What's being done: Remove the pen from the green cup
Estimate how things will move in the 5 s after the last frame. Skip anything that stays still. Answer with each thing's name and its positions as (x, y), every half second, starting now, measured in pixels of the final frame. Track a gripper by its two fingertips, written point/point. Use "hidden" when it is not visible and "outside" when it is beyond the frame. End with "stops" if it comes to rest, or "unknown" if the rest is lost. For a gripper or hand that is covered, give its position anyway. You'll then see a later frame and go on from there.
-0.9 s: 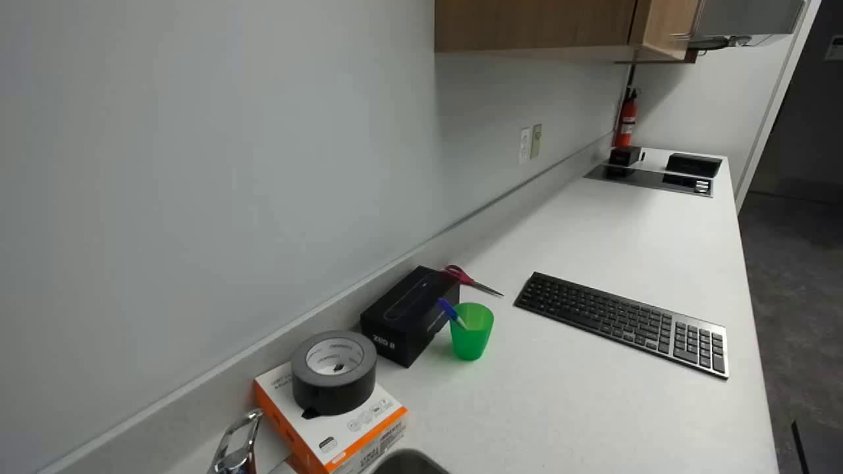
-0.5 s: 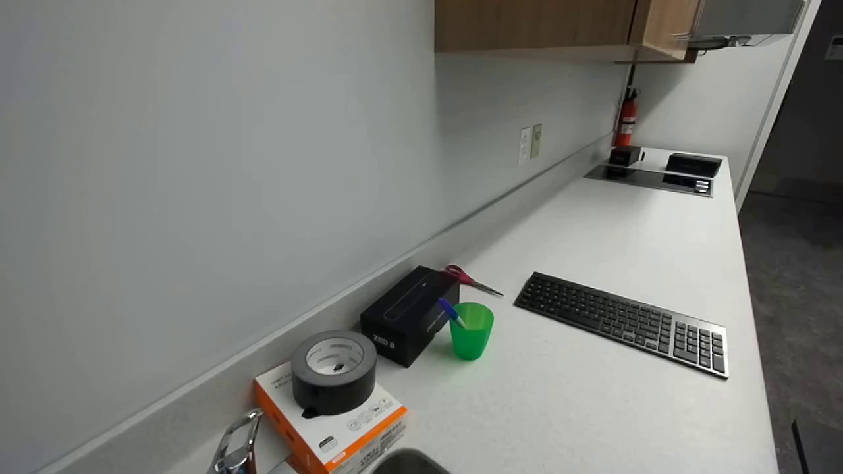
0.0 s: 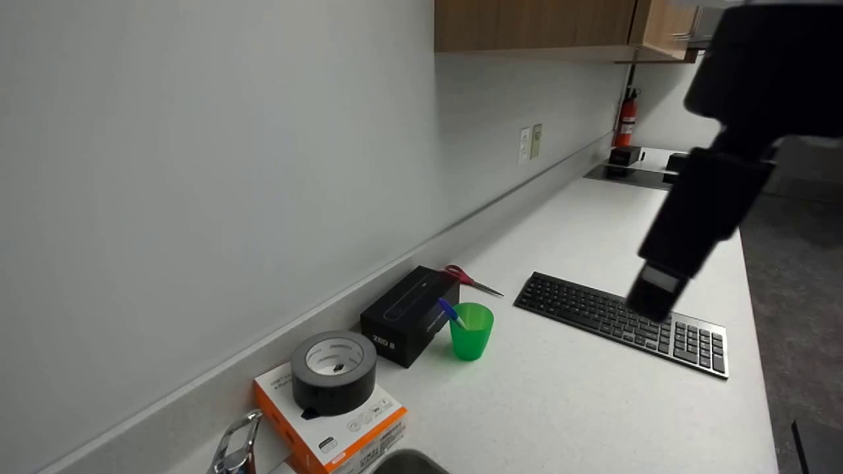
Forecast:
gripper: (679, 260)/(642, 303) (607, 255)/(561, 273) (601, 255)/(555, 272) (567, 256)/(524, 273) (535, 273)/(492, 288) (524, 288)/(482, 303) (494, 307)/(452, 323) (464, 301)/(422, 314) (463, 298)/(422, 310) (464, 299)/(431, 309) (452, 309)/(443, 312)

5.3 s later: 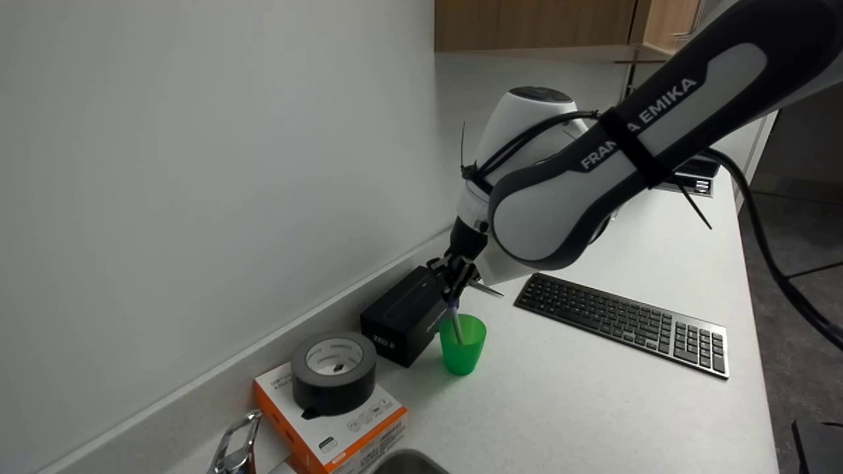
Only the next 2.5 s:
gray pen with blue cap: (458, 332) (507, 355) (555, 378) (572, 388) (569, 389) (565, 391)
gripper: (453, 297)/(446, 299) (474, 260)/(468, 262) (539, 328)/(533, 331) (556, 360)/(550, 364) (555, 339)/(531, 356) (549, 317)/(513, 341)

